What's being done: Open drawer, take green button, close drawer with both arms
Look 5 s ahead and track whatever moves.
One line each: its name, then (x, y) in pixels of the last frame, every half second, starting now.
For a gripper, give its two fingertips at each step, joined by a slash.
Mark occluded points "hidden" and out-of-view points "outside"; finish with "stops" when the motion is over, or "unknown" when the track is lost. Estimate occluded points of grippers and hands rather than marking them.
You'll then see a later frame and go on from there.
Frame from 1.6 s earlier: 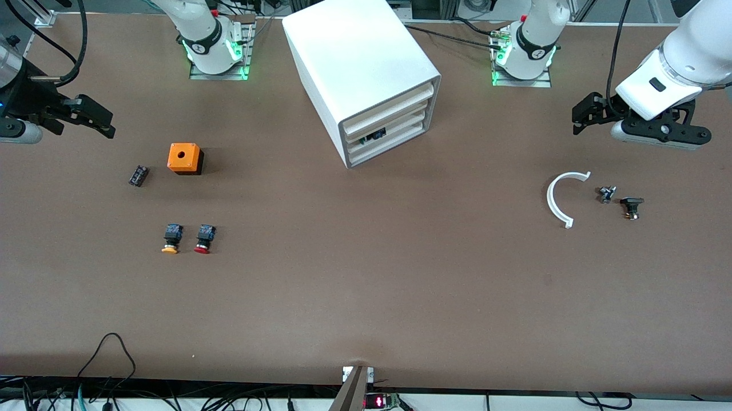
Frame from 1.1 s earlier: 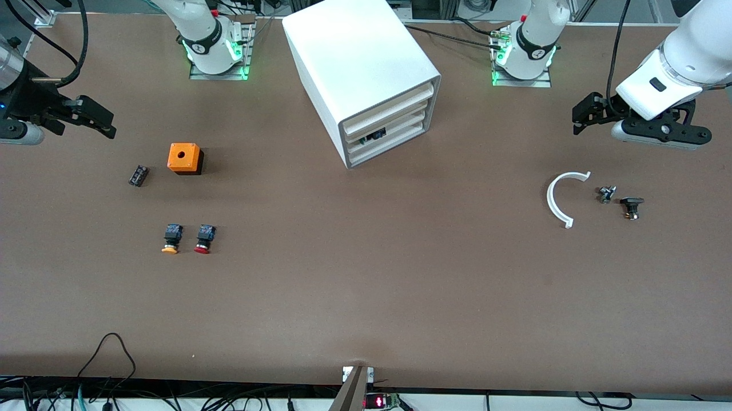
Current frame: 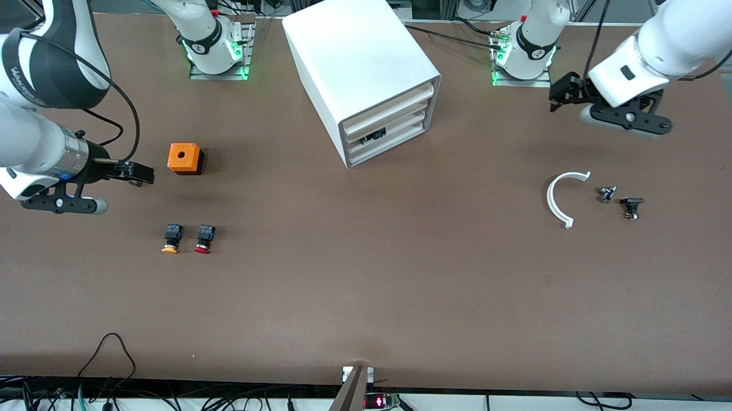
white bottom drawer: (376, 121) (376, 121) (376, 121) (376, 121) (376, 121) (376, 121) (376, 121) (378, 124) (383, 130) (388, 137) (395, 145)
green push button: (373, 136) (373, 136) (373, 136) (373, 136) (373, 136) (373, 136) (373, 136) (375, 140) (382, 152) (388, 164) (395, 172)
robot's left gripper: (553, 109)/(596, 119) (494, 90)/(528, 107) (435, 97)/(454, 121) (410, 127)/(419, 150) (396, 131)/(401, 151) (395, 126)/(399, 143) (390, 124)/(393, 135) (389, 125)/(389, 127) (394, 134)/(395, 136) (405, 156)/(406, 158) (413, 169)/(417, 178)
robot's right gripper: (110, 175)/(149, 179) (129, 185)/(168, 192) (165, 191)/(203, 201) (204, 188)/(240, 202) (241, 188)/(275, 205) (273, 185)/(306, 205) (288, 190)/(319, 210) (306, 196)/(336, 216) (326, 202)/(353, 224) (353, 199)/(376, 223) (379, 184)/(400, 208)

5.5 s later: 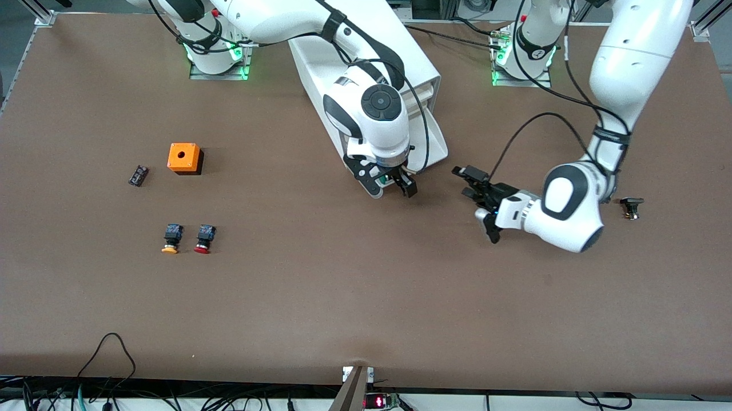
white bottom drawer: (395, 146) (395, 146) (395, 146) (395, 146) (395, 146) (395, 146) (395, 146) (390, 139) (380, 125) stops
green push button: (395, 174) (395, 174) (395, 173) (399, 173) (385, 179) (321, 207) (254, 230) (225, 241) (233, 239) stops
robot's left gripper: (453, 170)/(462, 189) (481, 171)/(507, 182) (495, 176)/(528, 181) (501, 184)/(534, 189) (476, 203)/(510, 199) (435, 207)/(462, 197) (407, 189)/(434, 178) (396, 176)/(423, 167) (383, 159)/(410, 152) (378, 152)/(405, 145) (374, 147)/(402, 141)
robot's right gripper: (385, 169)/(405, 193) (384, 158)/(403, 180) (390, 163)/(400, 175) (396, 167)/(405, 176) (371, 179)/(384, 185) (300, 209)/(316, 211) (232, 222)/(248, 223) (218, 232)/(232, 232) (224, 232)/(239, 233) (206, 235)/(237, 237) (154, 232)/(191, 234)

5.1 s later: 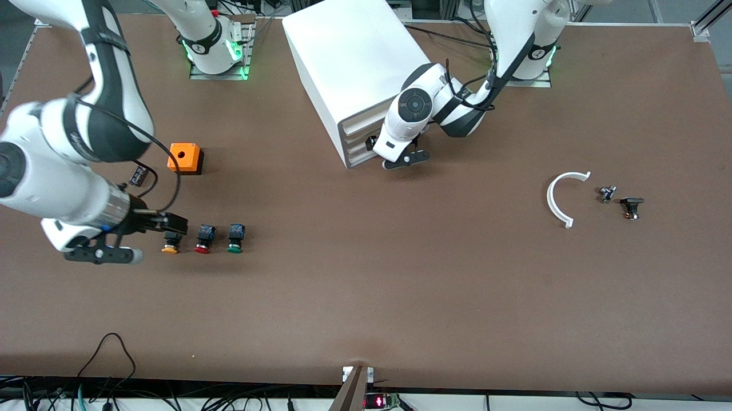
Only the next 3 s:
robot's left gripper: (374, 147)/(402, 141) (374, 149)/(402, 142) (396, 166)/(428, 159) (454, 166)/(491, 165) (563, 158)/(606, 168) (593, 138)/(639, 146) (598, 137)/(644, 142)
robot's right gripper: (147, 229)/(184, 231) (93, 192)/(134, 196) (72, 149)/(116, 152) (75, 128)/(119, 132) (74, 126)/(118, 130) (71, 137)/(115, 141) (66, 140)/(111, 144)

